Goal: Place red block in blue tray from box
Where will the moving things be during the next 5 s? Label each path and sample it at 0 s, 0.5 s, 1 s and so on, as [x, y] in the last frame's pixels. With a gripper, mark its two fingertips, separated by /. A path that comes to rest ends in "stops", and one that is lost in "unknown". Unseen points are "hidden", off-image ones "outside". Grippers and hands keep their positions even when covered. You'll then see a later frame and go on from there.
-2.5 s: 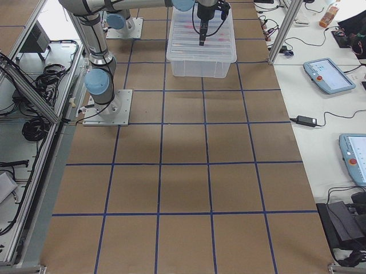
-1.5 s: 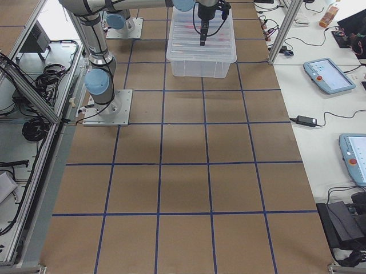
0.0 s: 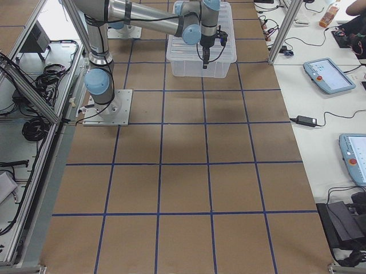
clear plastic box lid: [202, 32] [202, 37] [203, 41] [203, 44] [203, 47] [203, 49] [202, 51] stops
robot's left gripper: outside outside outside outside outside outside outside/[202, 6] [201, 9]/[202, 15] [200, 15]/[202, 22] [199, 19]/[201, 26] [200, 22]/[201, 30]
robot's right gripper: [204, 59]/[205, 68] [205, 66]/[206, 75] [207, 74]/[206, 83] [207, 76]/[206, 85] [207, 79]/[205, 88] [205, 83]/[202, 93] [209, 71]/[207, 81] [210, 41]/[208, 52] [209, 38]/[207, 50] stops

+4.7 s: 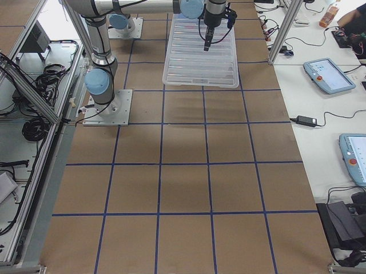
robot's left gripper: [199, 20]/[201, 28] [200, 23]/[201, 30] [199, 24]/[200, 32] [199, 27]/[200, 32] [199, 26]/[200, 32] [199, 28]/[200, 32] [202, 24]/[202, 27] [204, 11]/[204, 13] outside outside [195, 7]/[196, 9]
robot's right gripper: [209, 38]/[206, 50] [208, 38]/[206, 50] [208, 38]/[206, 50] [209, 39]/[206, 50] [209, 39]/[207, 51] [209, 41]/[207, 52] [209, 41]/[207, 53] [209, 41]/[207, 53] [209, 42]/[207, 53] [210, 46]/[208, 58] [212, 65]/[211, 77]

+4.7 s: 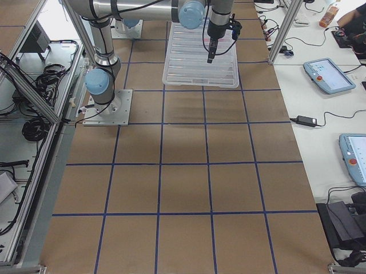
clear plastic box lid: [202, 53] [202, 53] [202, 53] [202, 53] [202, 51] [202, 45] [202, 38] [202, 33] stops
robot's left gripper: outside [195, 9]/[195, 11] [198, 2]/[198, 7] outside outside outside outside outside stops
robot's right gripper: [211, 50]/[209, 62] [211, 71]/[210, 84] [205, 85]/[204, 98] [199, 89]/[198, 101] [197, 88]/[197, 100] [198, 80]/[199, 91] [200, 68]/[202, 77] [202, 62]/[204, 72] [207, 40]/[207, 50] [203, 34]/[203, 45] [203, 33]/[203, 44]

